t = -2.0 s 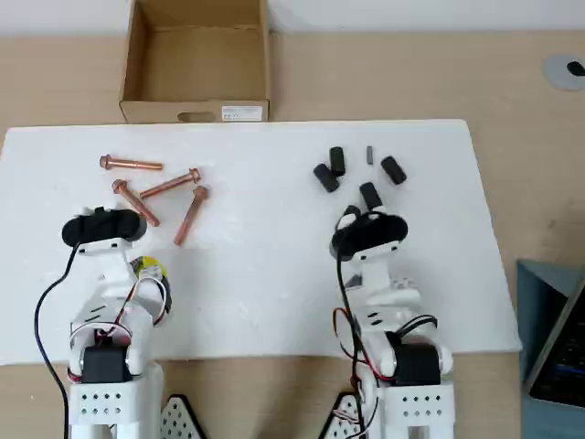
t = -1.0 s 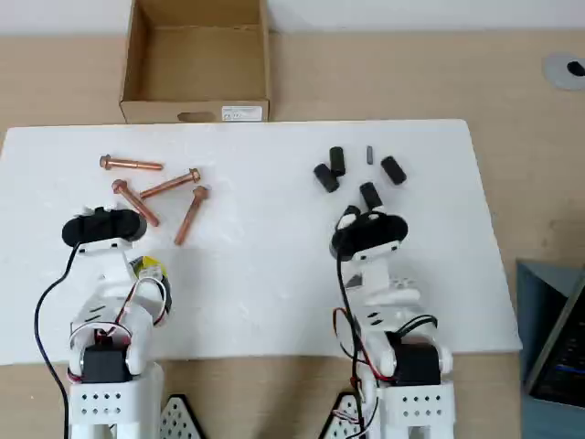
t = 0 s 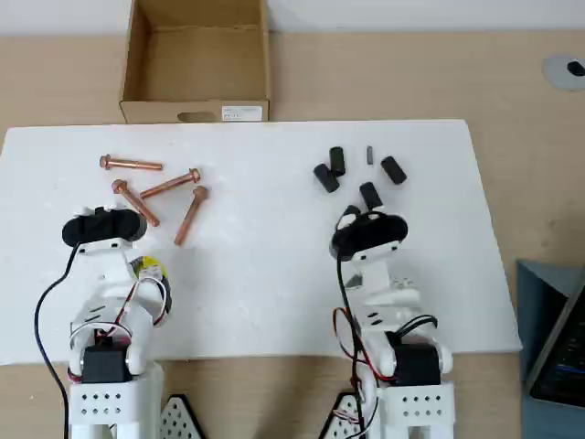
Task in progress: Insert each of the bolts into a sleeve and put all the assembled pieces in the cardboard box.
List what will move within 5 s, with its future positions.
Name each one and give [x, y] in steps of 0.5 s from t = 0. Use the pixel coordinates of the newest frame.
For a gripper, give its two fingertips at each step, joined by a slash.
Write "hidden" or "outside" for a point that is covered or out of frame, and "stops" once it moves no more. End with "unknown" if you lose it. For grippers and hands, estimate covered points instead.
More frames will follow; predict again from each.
left gripper: [137, 260]/[145, 258] [129, 255]/[138, 254] [122, 250]/[131, 249] [121, 239]/[134, 238] [115, 225]/[132, 224] [116, 222]/[136, 221] [118, 219]/[139, 219] stops
right gripper: [356, 254]/[366, 252] [364, 247]/[374, 245] [372, 236]/[382, 234] [372, 215]/[385, 213] [362, 206]/[379, 202] [356, 208]/[376, 203] [350, 209]/[374, 204] [346, 214]/[372, 208] [342, 219]/[369, 215] [338, 219]/[362, 220] [344, 222]/[363, 226]

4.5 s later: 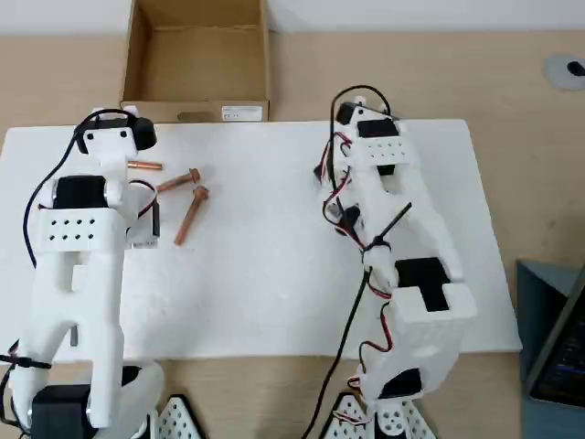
black cylindrical sleeve: [347, 219] [353, 223] [346, 220] [356, 229] [367, 237] [377, 246] [377, 250] [377, 252] [377, 252] [377, 252] [379, 249]
copper flange bolt: [191, 215] [191, 215] [191, 215] [191, 215] [191, 215] [191, 215] [191, 215] [191, 215] [189, 216] [187, 216] [175, 211]
left gripper: [119, 218]/[141, 217] [119, 218]/[141, 217] [119, 218]/[141, 217] [124, 215]/[146, 215] [129, 212]/[151, 213] [133, 209]/[156, 210] [154, 208]/[182, 199] [171, 208]/[201, 191] [175, 207]/[199, 197] [179, 207]/[196, 202] [169, 198]/[185, 197]
right gripper: [338, 219]/[362, 220] [344, 222]/[363, 226] [336, 219]/[356, 221] [346, 229]/[367, 230] [356, 238]/[377, 238] [367, 247]/[388, 247] [367, 250]/[388, 250] [367, 253]/[388, 253] [367, 253]/[388, 253] [367, 253]/[388, 253] [369, 250]/[390, 250]

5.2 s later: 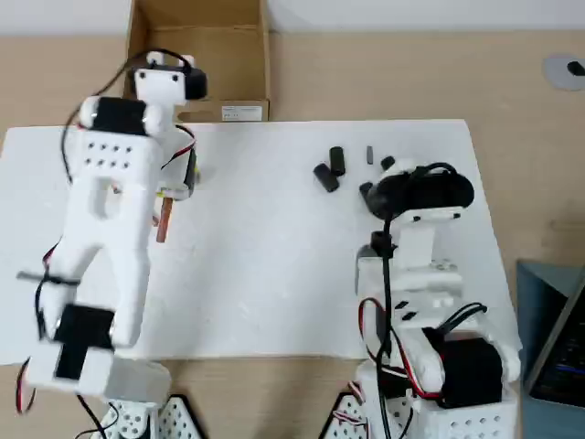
black cylindrical sleeve: [381, 246] [352, 248] [322, 251] [292, 253] [276, 267] [260, 281] [250, 290] [250, 289] [250, 289] [250, 290] [256, 281]
copper flange bolt: [167, 208] [158, 220] [150, 232] [141, 244] [172, 248] [204, 252] [227, 260] [235, 272] [238, 278] [247, 286] [254, 279]
left gripper: [162, 193]/[178, 191] [148, 207]/[166, 203] [134, 221]/[153, 216] [121, 235]/[141, 228] [152, 236]/[173, 230] [184, 238]/[205, 232] [208, 246]/[231, 242] [218, 261]/[245, 260] [216, 258]/[251, 262] [207, 256]/[245, 260] [182, 252]/[189, 253]
right gripper: [370, 247]/[392, 247] [341, 252]/[362, 248] [312, 256]/[332, 248] [283, 261]/[303, 249] [267, 274]/[286, 261] [251, 288]/[269, 273] [242, 297]/[259, 279] [242, 297]/[259, 277] [242, 297]/[260, 276] [241, 296]/[259, 276] [248, 288]/[266, 270]

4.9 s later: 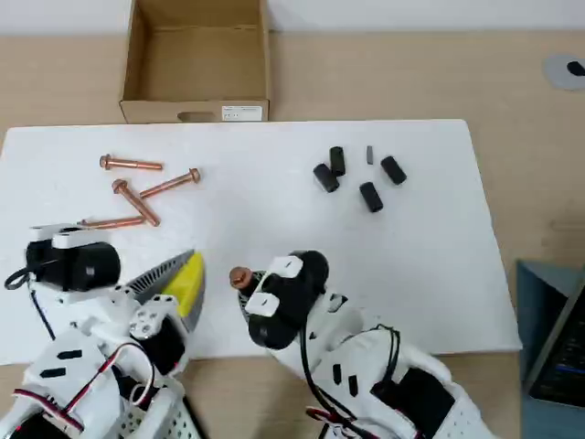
black cylindrical sleeve: [249, 289] [286, 250] hidden hidden hidden hidden hidden [242, 86] stops
copper flange bolt: [247, 287] [285, 247] hidden hidden hidden hidden hidden [242, 84] stops
left gripper: [193, 251]/[200, 252] [137, 256]/[145, 256] [122, 262]/[130, 261] [129, 269]/[138, 268] stops
right gripper: [240, 296]/[259, 276] [276, 256]/[296, 243] [271, 196]/[291, 185] [244, 120]/[263, 110] [226, 82]/[245, 72] [224, 82]/[243, 72] [222, 84]/[248, 69] [248, 84]/[273, 71] [276, 102]/[299, 91] [336, 112]/[358, 102] [352, 161]/[375, 149]

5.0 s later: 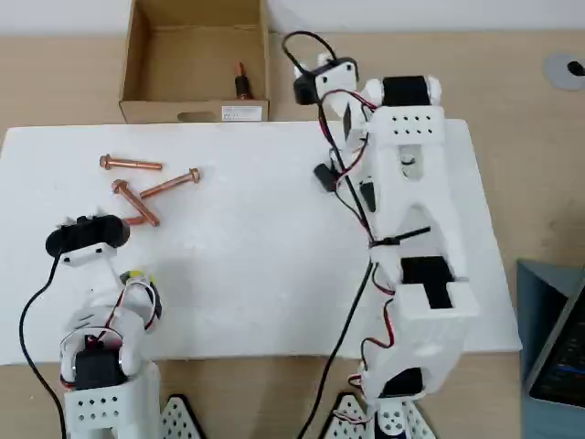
black cylindrical sleeve: [371, 197] [371, 197] [371, 197] [371, 196] [369, 191] hidden hidden hidden [462, 241] [466, 245] [467, 247]
left gripper: [131, 273]/[140, 272] [131, 273]/[140, 272] [131, 273]/[140, 272] [131, 273]/[140, 272] [131, 273]/[140, 272] [133, 269]/[142, 268] [132, 251]/[143, 250] [127, 226]/[142, 226] [122, 200]/[141, 201] [154, 171]/[173, 184] [173, 162]/[188, 178]
right gripper: [352, 161]/[375, 149] [356, 177]/[379, 166] [360, 194]/[382, 183] [362, 200]/[382, 191] [360, 195]/[380, 186] [370, 185]/[389, 178] [394, 195]/[414, 191] [422, 217]/[444, 219] [451, 240]/[473, 246] [455, 243]/[477, 250] [456, 244]/[479, 252]

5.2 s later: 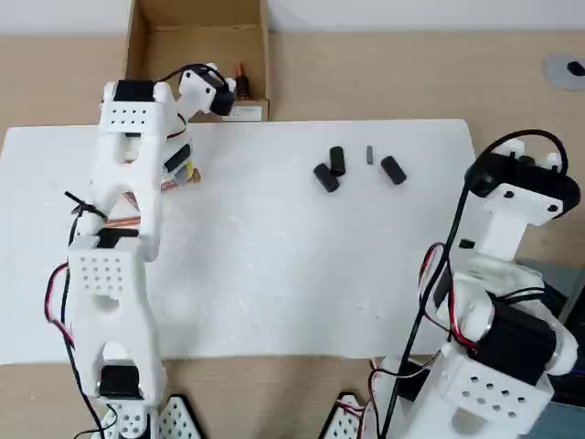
black cylindrical sleeve: [467, 247] [469, 246] [472, 246] [479, 242] [460, 240] [428, 240] hidden hidden hidden [251, 286] [245, 292]
copper flange bolt: [171, 184] [169, 172] [167, 161] hidden [131, 179] [131, 228] [144, 241] [165, 245] [185, 248] [202, 255] [212, 265]
left gripper: [177, 165]/[190, 179] [179, 154]/[191, 166] [181, 144]/[191, 154] [163, 102]/[177, 110] [132, 148]/[151, 150] [119, 205]/[140, 202] [124, 224]/[145, 215] [141, 229]/[163, 221] [158, 235]/[182, 226] [172, 241]/[197, 233] [183, 250]/[207, 242]
right gripper: [456, 244]/[479, 252] [458, 244]/[481, 252] [461, 244]/[484, 252] [467, 242]/[491, 247] [448, 241]/[471, 245] [393, 245]/[416, 243] [343, 256]/[366, 248] [304, 270]/[327, 258] [265, 284]/[288, 268] [240, 296]/[263, 276] [236, 303]/[257, 282]

